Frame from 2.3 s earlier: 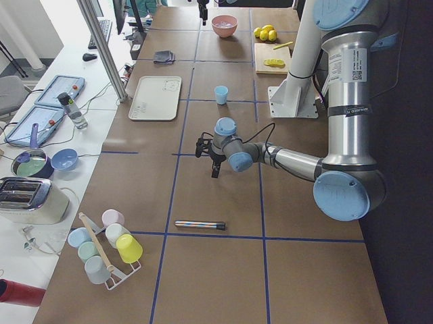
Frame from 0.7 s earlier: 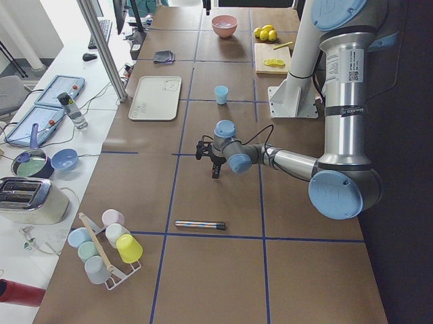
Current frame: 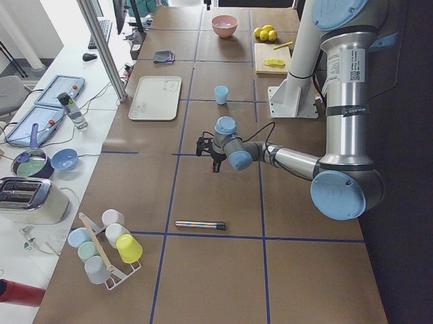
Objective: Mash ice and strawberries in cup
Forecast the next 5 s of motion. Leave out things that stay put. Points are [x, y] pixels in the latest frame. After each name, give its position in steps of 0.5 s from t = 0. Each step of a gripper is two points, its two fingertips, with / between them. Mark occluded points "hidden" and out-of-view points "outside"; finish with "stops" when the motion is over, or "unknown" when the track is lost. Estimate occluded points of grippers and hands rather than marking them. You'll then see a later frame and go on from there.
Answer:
small red strawberry: [214, 169] [218, 138] [221, 108] [222, 97] [221, 93] hidden hidden hidden hidden hidden hidden
robot's left gripper: [215, 172]/[216, 166] [220, 152]/[221, 146] [221, 112]/[220, 107] [222, 99]/[221, 94] [221, 92]/[221, 88] [223, 90]/[223, 86] [223, 91]/[222, 83] [223, 92]/[221, 80] [220, 104]/[220, 91] [213, 134]/[216, 120] [202, 170]/[207, 154]
robot's right gripper: [208, 10]/[206, 3] [208, 9]/[205, 3] [208, 8]/[206, 3] [208, 1]/outside stops

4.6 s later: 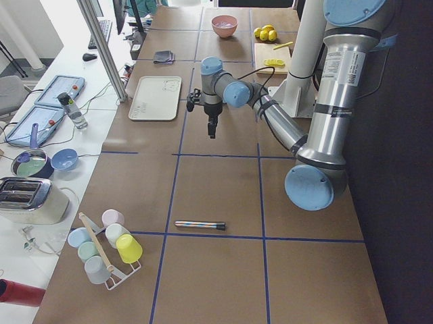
steel muddler with black tip: [200, 225] [200, 225] [200, 225] [200, 225] [200, 225] [200, 225] [200, 225] [200, 225] [198, 219] [193, 210] [188, 201]
robot's left gripper: [213, 138]/[216, 124] [201, 174]/[205, 158] [192, 212]/[198, 194] [189, 227]/[194, 207] [185, 233]/[189, 213] [183, 233]/[187, 214] [184, 234]/[188, 214] [188, 234]/[191, 215] [190, 234]/[193, 217] [190, 228]/[192, 221] [187, 212]/[189, 206]

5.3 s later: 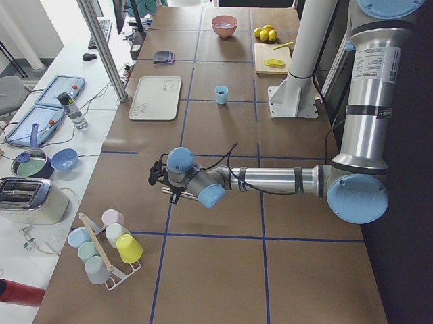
steel muddler with black tip: [186, 196] [177, 158] [175, 124] [190, 100] [206, 75] [214, 63] [213, 67] [213, 70] [215, 72] [216, 75] [216, 77]
robot's left gripper: [177, 197]/[179, 191] [159, 164]/[162, 159] [159, 112]/[163, 107] [176, 70]/[181, 66] [206, 54]/[210, 50] [208, 59]/[212, 56] [208, 62]/[211, 58] [207, 65]/[210, 62] [211, 68]/[214, 64] [212, 69]/[215, 66] [212, 72]/[215, 69]

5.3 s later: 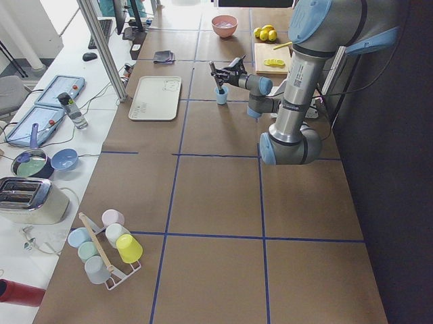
steel muddler with black tip: [216, 78] [217, 80] [218, 82] [220, 76] [211, 80] [202, 84] [192, 89] [189, 118] [189, 144] [195, 162] [206, 182]
robot's left gripper: [212, 73]/[214, 70] [212, 76]/[215, 73] [213, 76]/[216, 73] [214, 72]/[217, 69] [213, 59]/[216, 56] [200, 55]/[203, 52] [184, 86]/[188, 81] [179, 121]/[182, 116] [175, 144]/[176, 138] [186, 164]/[186, 158] [197, 185]/[197, 179]

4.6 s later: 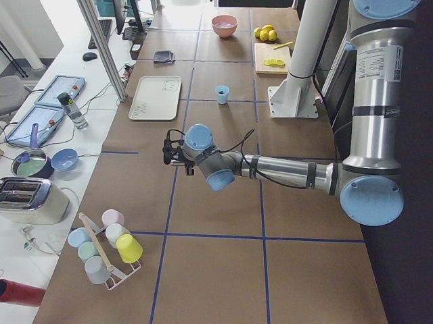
steel muddler with black tip: [196, 164] [207, 184] [210, 196] [212, 206] [213, 217] [212, 220] [210, 222] stops
robot's left gripper: [187, 166]/[187, 160] [198, 187]/[199, 181] [210, 204]/[210, 197] [213, 217]/[213, 211] [206, 223]/[207, 217] [203, 224]/[203, 218] [201, 228]/[202, 222] [200, 227]/[201, 221] [199, 226]/[200, 220] [198, 231]/[201, 212] [193, 227]/[197, 207]

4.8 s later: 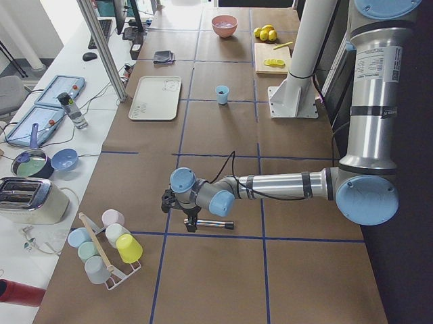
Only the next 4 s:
robot's left gripper: [195, 228]/[198, 208] [188, 232]/[193, 210] [188, 245]/[193, 220] [193, 249]/[197, 223] stops

